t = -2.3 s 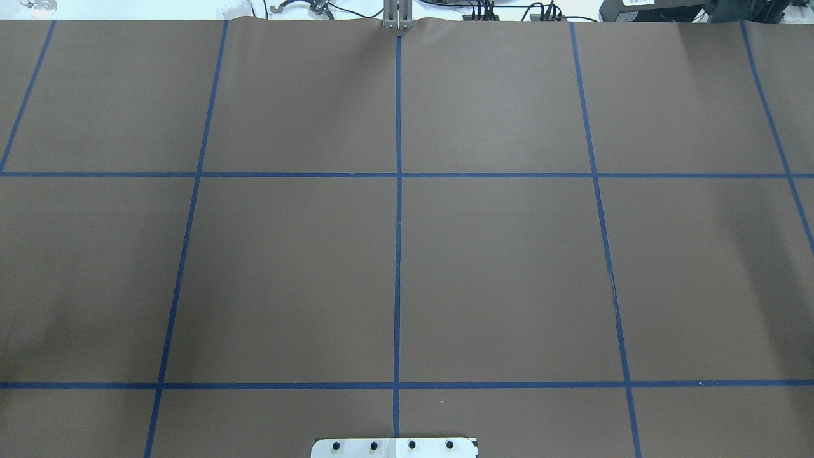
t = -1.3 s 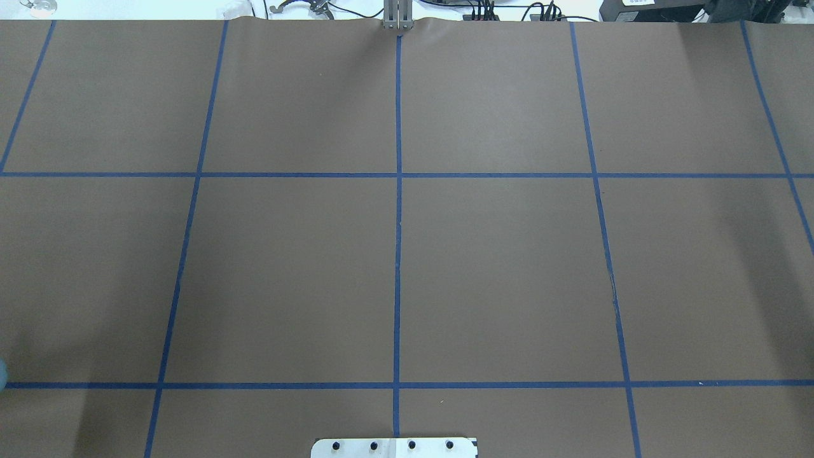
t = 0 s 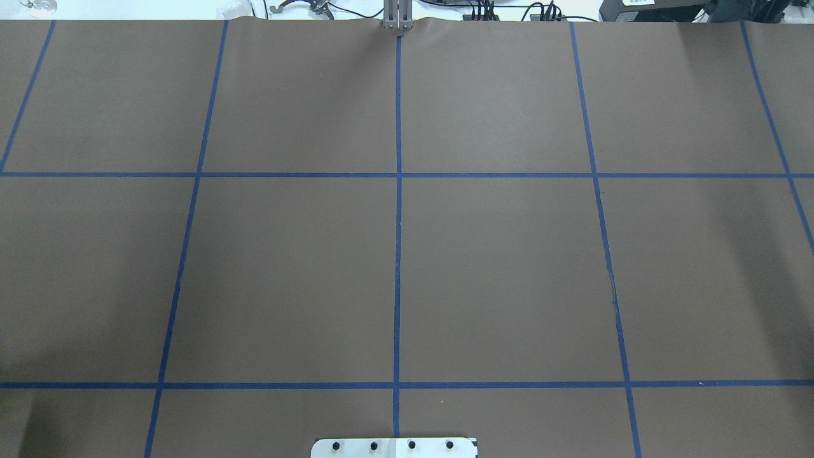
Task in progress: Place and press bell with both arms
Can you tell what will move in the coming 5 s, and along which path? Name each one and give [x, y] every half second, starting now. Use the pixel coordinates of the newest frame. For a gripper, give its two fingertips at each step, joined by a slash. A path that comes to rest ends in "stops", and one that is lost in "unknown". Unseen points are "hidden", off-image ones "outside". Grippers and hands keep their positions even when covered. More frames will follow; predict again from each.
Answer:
light blue call bell: hidden hidden hidden hidden hidden hidden hidden hidden hidden [329, 141] [370, 172]
robot's left gripper: outside outside outside outside outside outside outside [7, 149]/[38, 129] [148, 114]/[179, 99] [283, 124]/[315, 118] [361, 166]/[393, 169]

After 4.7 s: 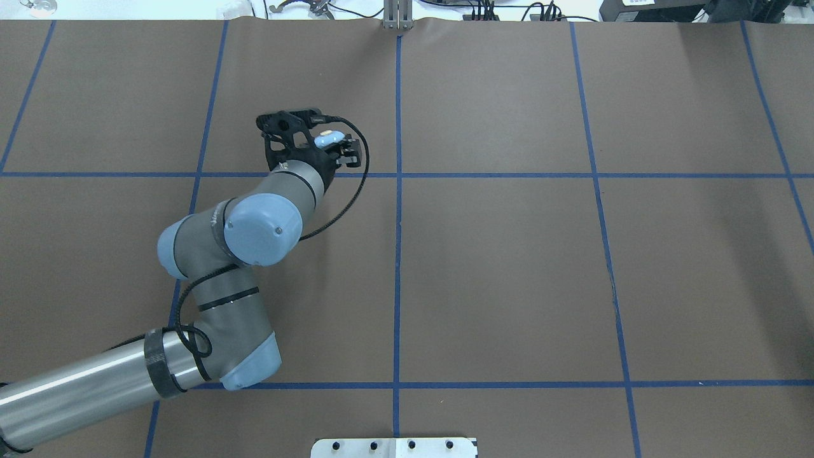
light blue call bell: [329, 141] [384, 183] [411, 205] [422, 206] [434, 207] [433, 208] [431, 209] [432, 212] hidden [418, 223] [418, 223]
robot's left gripper: [313, 138]/[345, 135] [374, 176]/[406, 180] [398, 194]/[430, 202] [416, 196]/[447, 204] [425, 195]/[455, 204] [420, 197]/[450, 205] [419, 197]/[449, 205] [422, 197]/[453, 206] [416, 198]/[455, 209] [420, 181]/[467, 192] [354, 117]/[398, 128]

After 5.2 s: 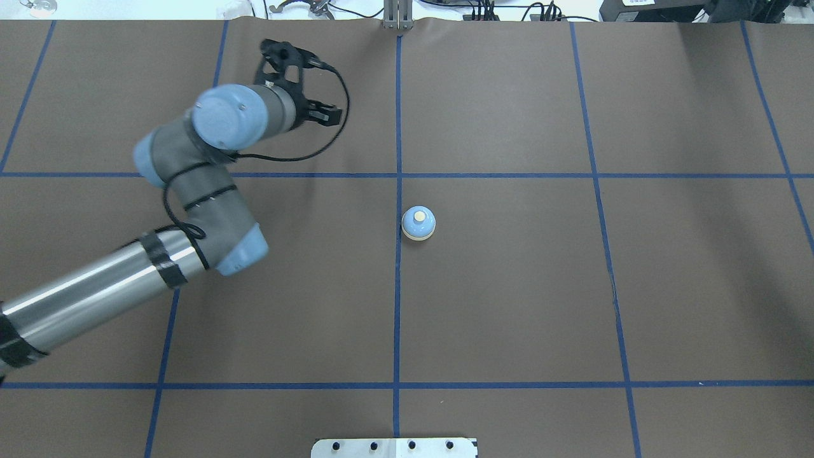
robot's left gripper: [291, 95]/[333, 108] [123, 63]/[164, 85] outside/[45, 64] outside outside outside stops
robot's right gripper: outside [755, 116]/[808, 119] [645, 128]/[693, 132] [584, 154]/[602, 155] [538, 180]/[538, 180] [477, 194]/[477, 194] [428, 203]/[428, 203] [424, 208]/[424, 208] [422, 214]/[422, 214] [422, 217]/[422, 217] [421, 191]/[421, 191]

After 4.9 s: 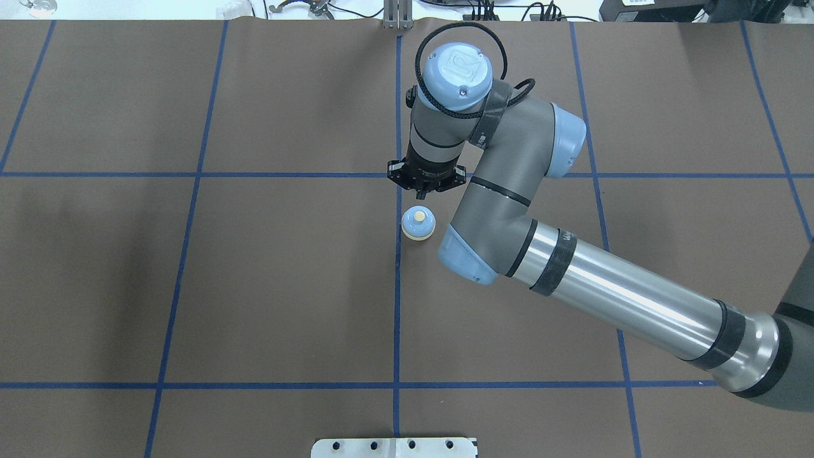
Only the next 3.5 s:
robot's right gripper: [420, 195]/[420, 195] [464, 168]/[484, 170] [561, 174]/[612, 170] [662, 172]/[718, 167] outside outside outside outside

